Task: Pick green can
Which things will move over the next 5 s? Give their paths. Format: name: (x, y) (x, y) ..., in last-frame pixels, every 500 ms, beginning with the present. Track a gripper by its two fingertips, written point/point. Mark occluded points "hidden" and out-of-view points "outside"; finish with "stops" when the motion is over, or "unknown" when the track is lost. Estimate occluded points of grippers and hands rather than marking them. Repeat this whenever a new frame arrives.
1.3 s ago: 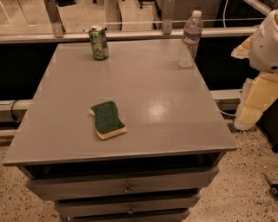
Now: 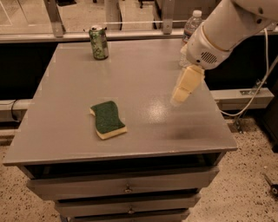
robot gripper with yellow fingers: (175, 104)/(182, 51) (159, 96)/(170, 47) (149, 90)/(165, 45) (140, 84)/(161, 43) (127, 75)/(150, 39) (113, 67)/(138, 36) (101, 62)/(126, 35) (93, 59)/(117, 34) (87, 55)/(111, 32) (83, 52)/(106, 32) (83, 50)/(103, 33)

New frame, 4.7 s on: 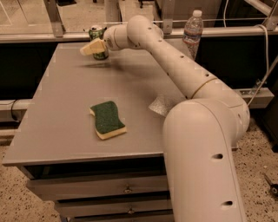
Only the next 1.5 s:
robot gripper with yellow fingers: (82, 52)/(105, 31) (84, 49)/(101, 34) (89, 45)/(96, 36) (89, 42)/(95, 34)

